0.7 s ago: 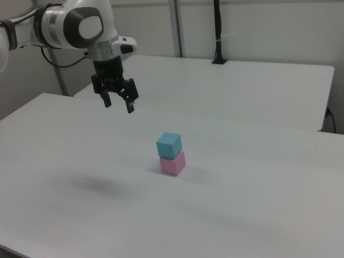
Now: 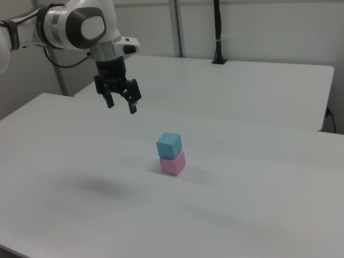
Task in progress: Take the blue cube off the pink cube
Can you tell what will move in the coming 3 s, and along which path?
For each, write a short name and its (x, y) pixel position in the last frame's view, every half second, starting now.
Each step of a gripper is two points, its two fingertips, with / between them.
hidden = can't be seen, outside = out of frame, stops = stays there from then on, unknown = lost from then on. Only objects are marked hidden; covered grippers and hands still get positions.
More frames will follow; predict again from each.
blue cube: (169, 146) (169, 146) (165, 144) (158, 141) (150, 138) (142, 141) (134, 148)
gripper: (134, 112)/(113, 107) (162, 121)/(139, 117) (180, 143)/(158, 139) (179, 146)/(158, 142) (172, 142)/(159, 140) (141, 142)/(129, 140) (142, 134)/(122, 131)

